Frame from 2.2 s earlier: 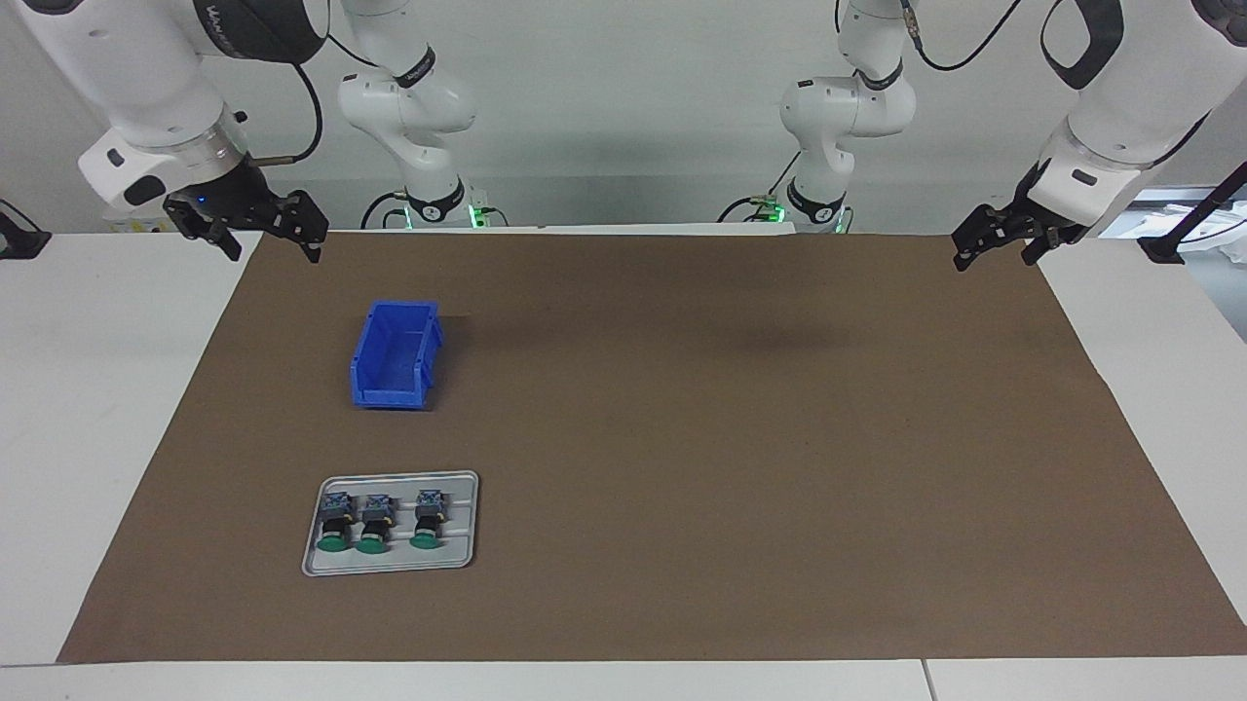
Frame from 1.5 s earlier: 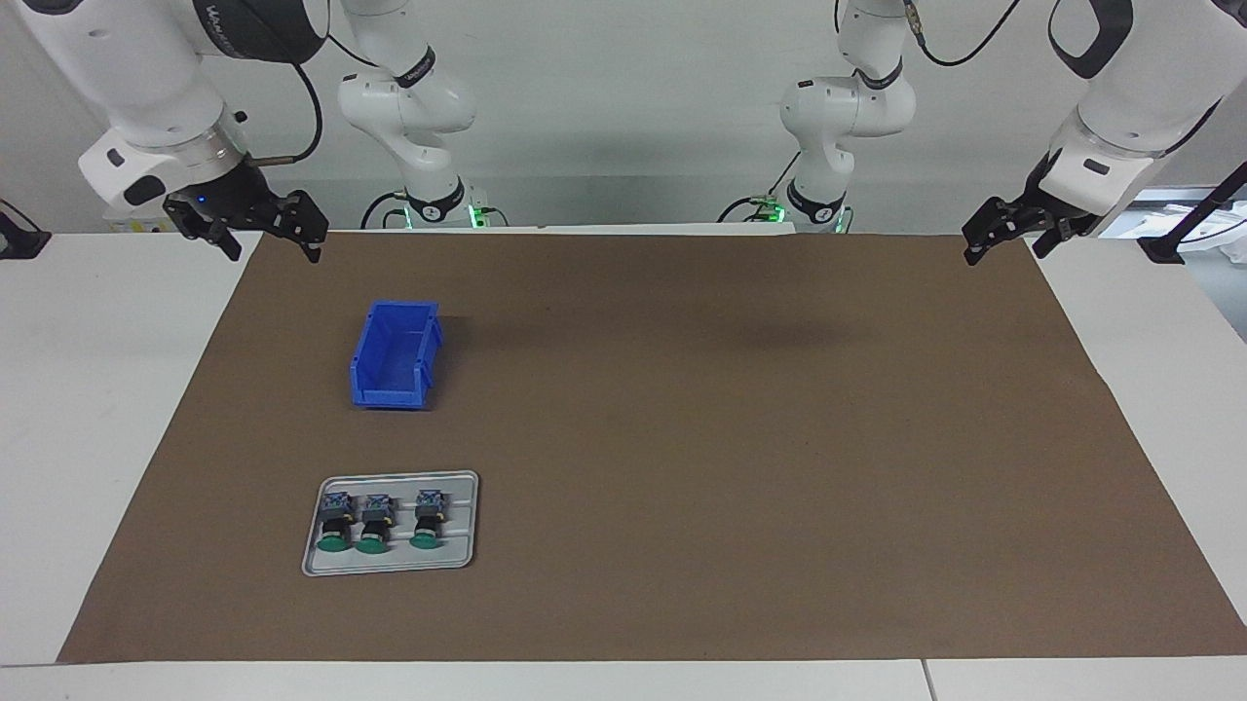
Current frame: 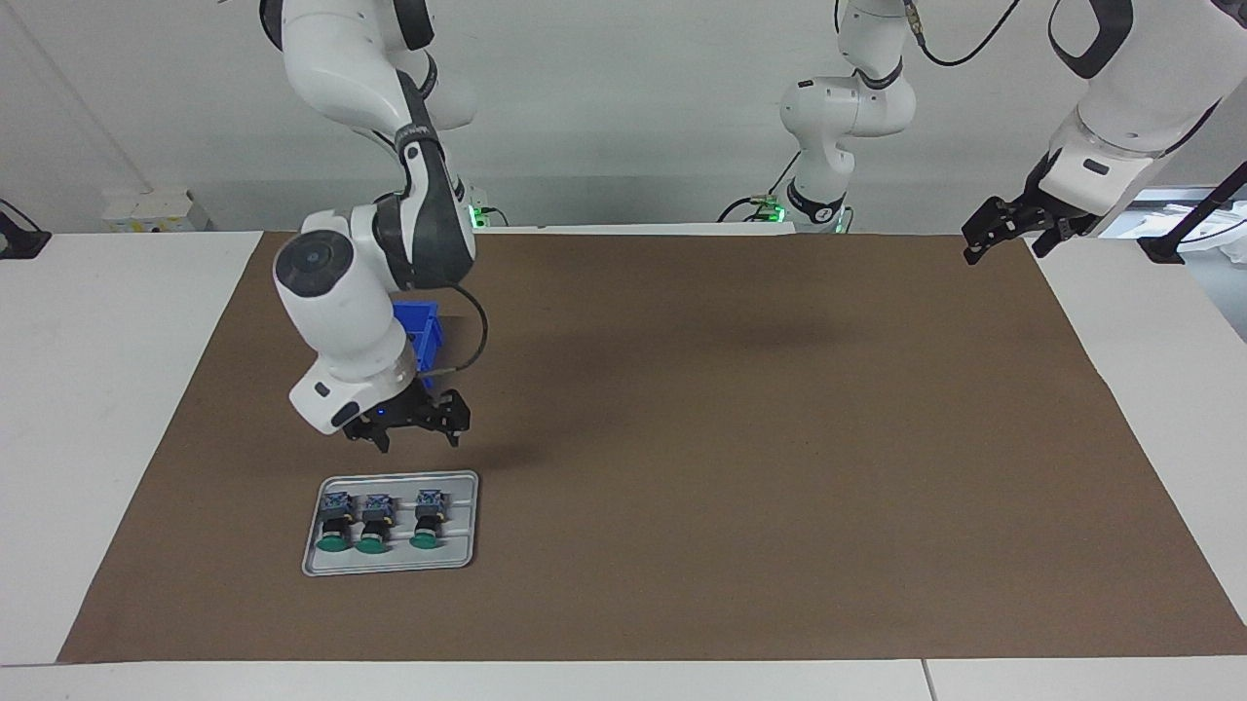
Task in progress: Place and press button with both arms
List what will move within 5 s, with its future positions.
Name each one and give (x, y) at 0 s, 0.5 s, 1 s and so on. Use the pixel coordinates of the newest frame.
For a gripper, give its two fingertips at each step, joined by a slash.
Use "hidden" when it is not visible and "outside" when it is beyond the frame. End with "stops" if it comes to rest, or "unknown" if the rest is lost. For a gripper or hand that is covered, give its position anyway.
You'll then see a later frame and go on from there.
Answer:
green-capped push button: (429, 518) (429, 518) (429, 518) (429, 518) (426, 515) (442, 483) (509, 403) (608, 368) (639, 376) (639, 387) (639, 393)
robot's right gripper: (383, 437)/(448, 432) (404, 503)/(464, 498) (403, 511)/(459, 508) (403, 513)/(448, 510) (408, 512)/(443, 510) (412, 488)/(438, 486) (506, 388)/(532, 393) (609, 351)/(630, 362) (642, 364)/(653, 382) (645, 380)/(649, 400) (648, 385)/(651, 404)

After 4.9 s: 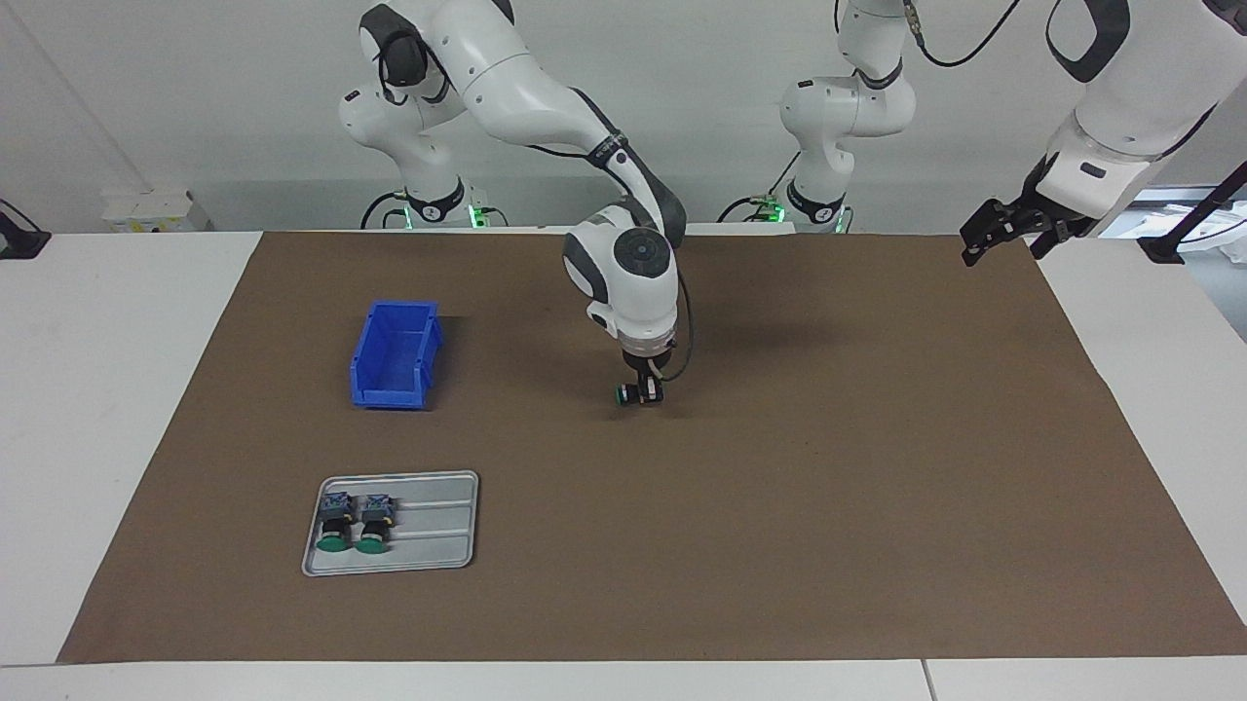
robot's left gripper: (973, 259)/(1038, 251) (973, 261)/(1038, 253) (974, 263)/(1037, 253) (956, 277)/(1014, 261) (912, 297)/(959, 268) (831, 327)/(857, 282) (749, 337)/(758, 290) (683, 353)/(689, 306) (649, 382)/(651, 336) (634, 401)/(635, 355) (634, 413)/(635, 368)
robot's right gripper: (647, 384)/(650, 403) (649, 382)/(652, 406) (638, 368)/(642, 414) (520, 338)/(536, 386) (374, 281)/(410, 320) (264, 258)/(330, 274) (241, 269)/(311, 273) stops

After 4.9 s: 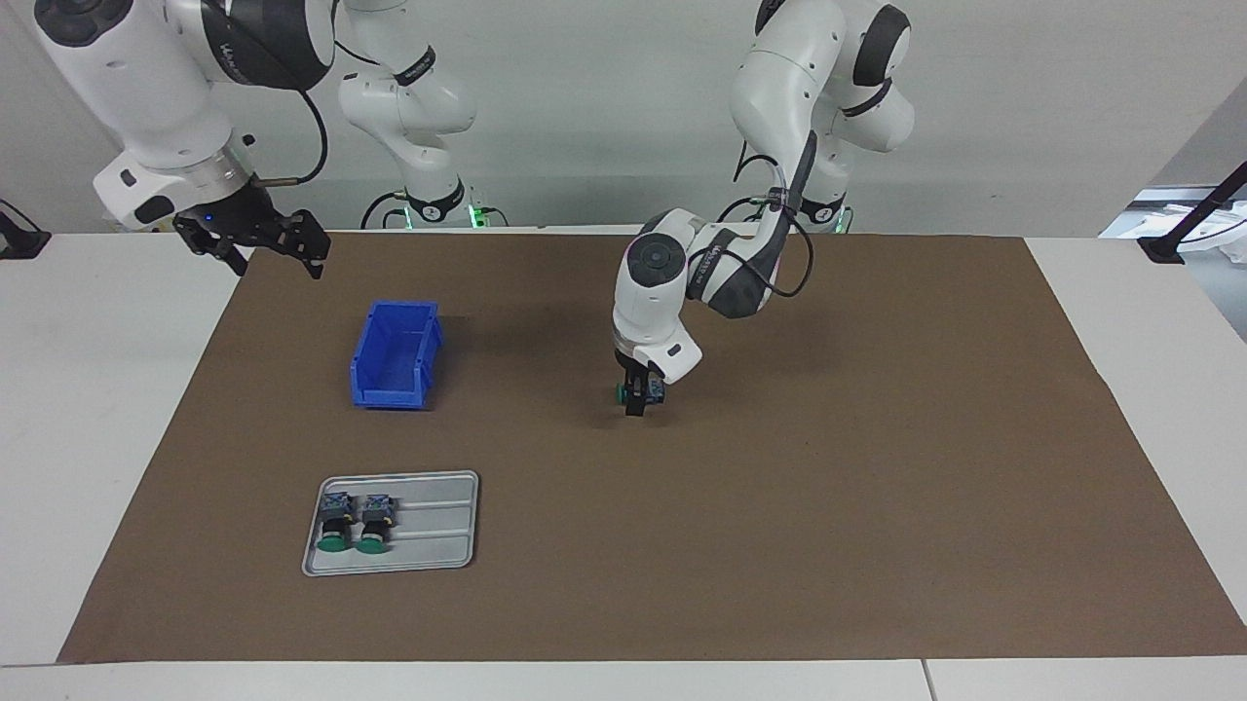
green-capped push button: (639, 393) (639, 393) (639, 393) (639, 395) (642, 398) (662, 402) (686, 391) (687, 390) (677, 393) (679, 386) (684, 380)
robot's left gripper: (635, 409)/(636, 363) (633, 412)/(633, 376) (633, 415)/(633, 381) (632, 411)/(632, 390) (631, 409)/(632, 393) (649, 416)/(650, 399) (678, 405)/(677, 388) (679, 404)/(679, 387) (669, 404)/(669, 387) (671, 399)/(671, 382) (679, 386)/(679, 371)

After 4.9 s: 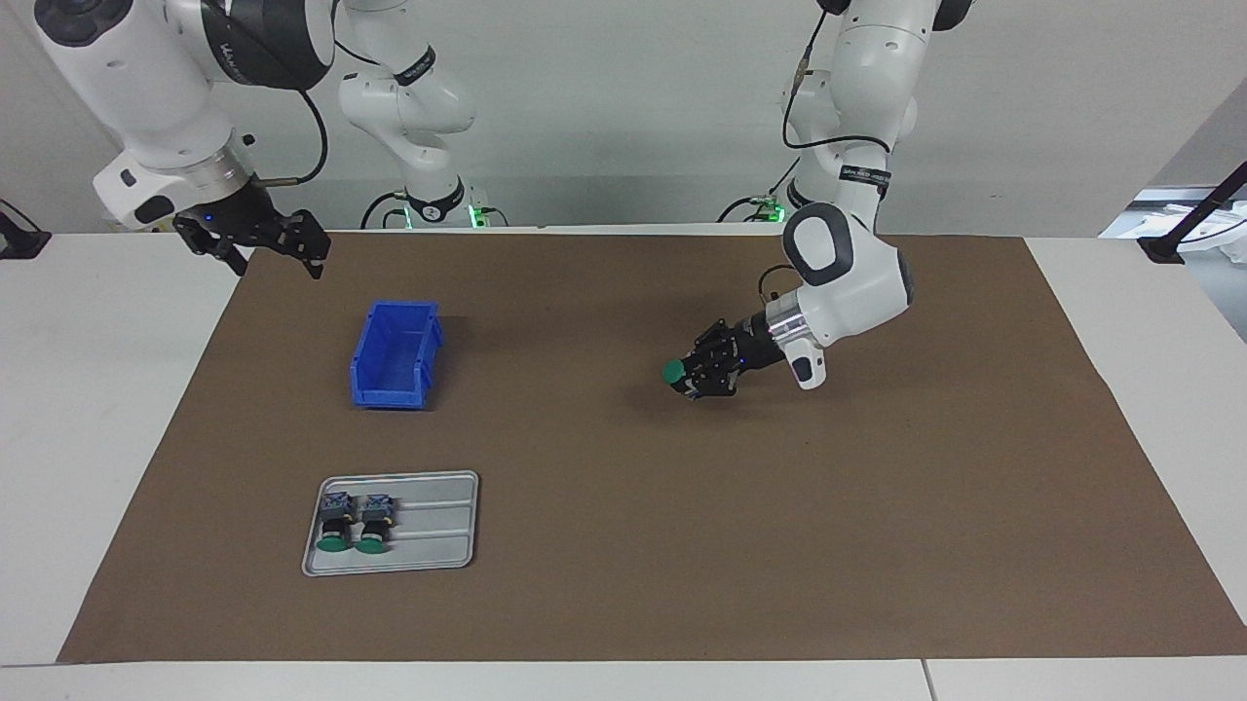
robot's left gripper: (678, 387)/(678, 372) (708, 390)/(705, 374) (704, 395)/(700, 380) (691, 393)/(686, 379) (677, 388)/(673, 374) stops

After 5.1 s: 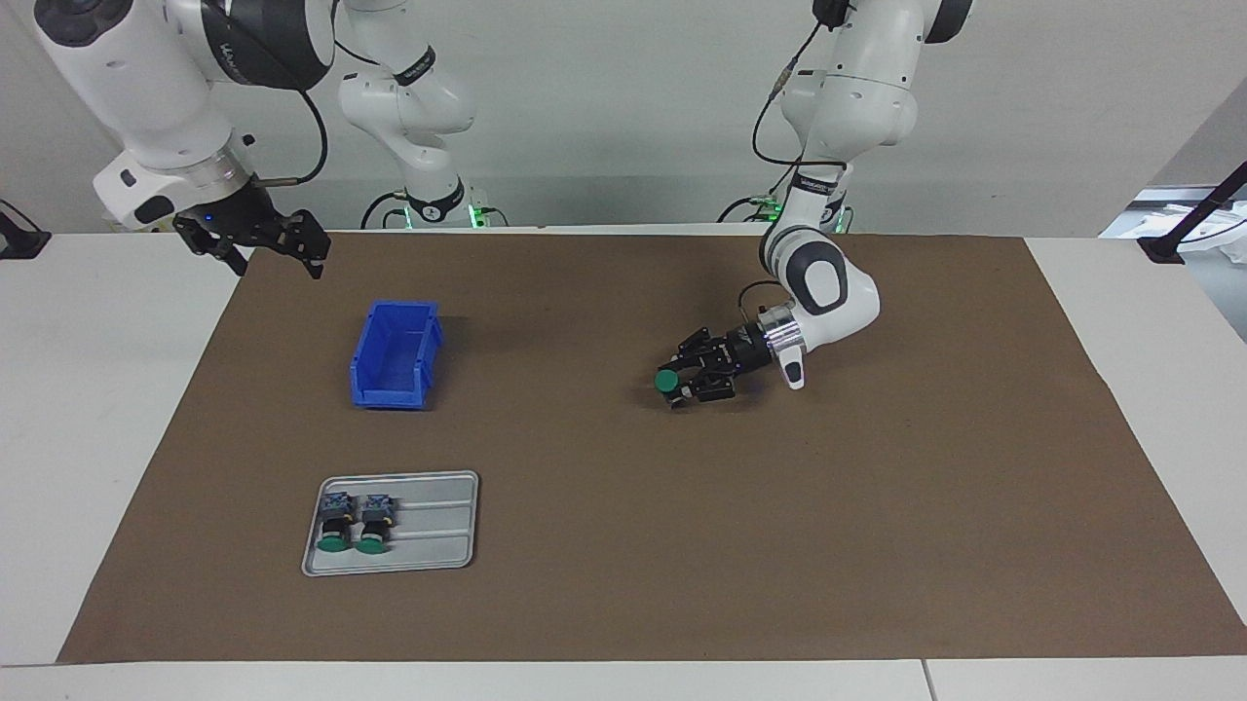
robot's left gripper: (671, 395)/(664, 375) (681, 403)/(668, 364) (696, 407)/(678, 369) (715, 399)/(697, 364) (748, 387)/(737, 354) (757, 380)/(758, 351) (765, 367)/(791, 347) (744, 353)/(779, 339) (698, 367)/(715, 360) (682, 378)/(682, 378) (677, 389)/(678, 388)

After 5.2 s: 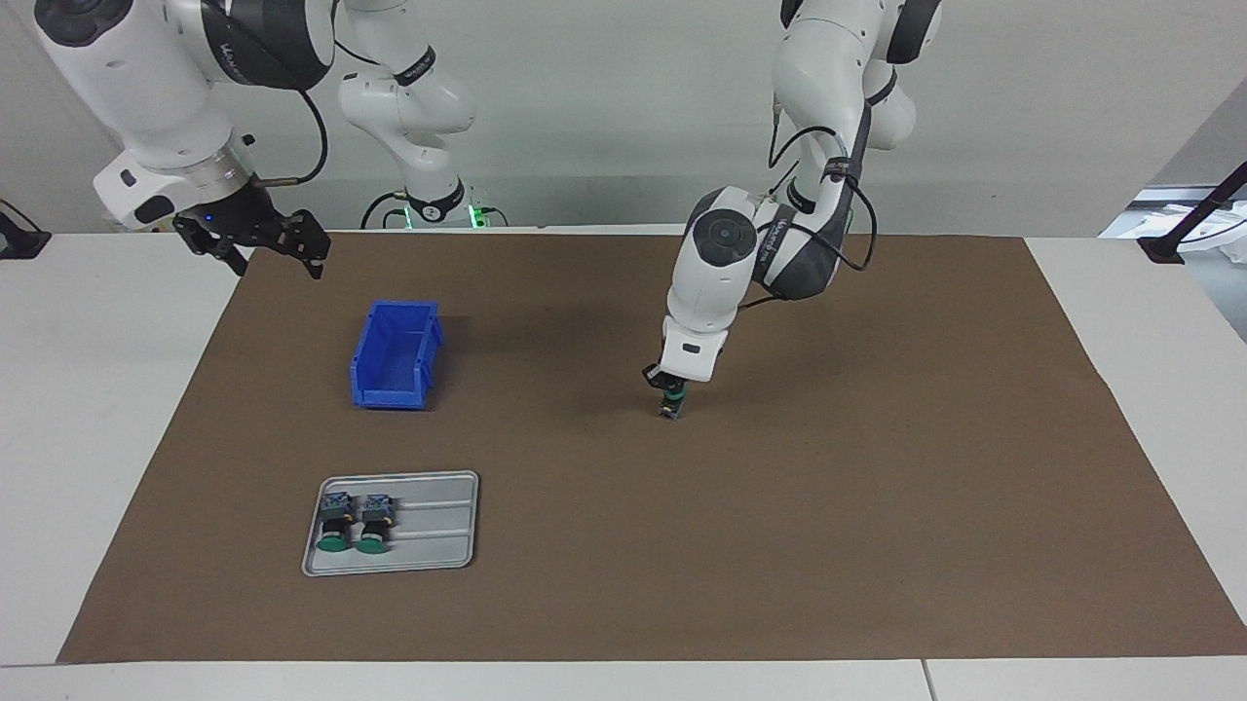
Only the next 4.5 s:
robot's left gripper: (676, 389)/(676, 389) (674, 392)/(674, 391) (670, 393)/(679, 389) (686, 390)/(722, 370) (746, 366)/(794, 343) (848, 342)/(899, 325) (933, 298)/(990, 284) (968, 259)/(1028, 248) (993, 254)/(1053, 245) (992, 255)/(1052, 246)
robot's right gripper: (245, 270)/(315, 273) (245, 270)/(315, 273) (245, 270)/(315, 273) (247, 270)/(317, 273) (272, 271)/(339, 273) (428, 297)/(491, 310) (618, 365)/(674, 387) (654, 396)/(703, 419) (649, 397)/(695, 419) (653, 394)/(692, 412)

